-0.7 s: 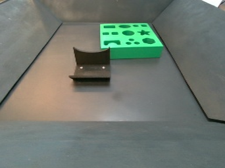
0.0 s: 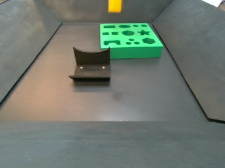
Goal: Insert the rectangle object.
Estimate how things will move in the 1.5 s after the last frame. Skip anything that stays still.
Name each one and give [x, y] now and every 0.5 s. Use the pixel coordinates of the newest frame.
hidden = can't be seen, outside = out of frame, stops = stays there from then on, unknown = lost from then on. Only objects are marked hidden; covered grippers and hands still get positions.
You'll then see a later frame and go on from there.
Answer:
yellow rectangular block: [115, 6] [108, 13] [110, 13] [111, 13]

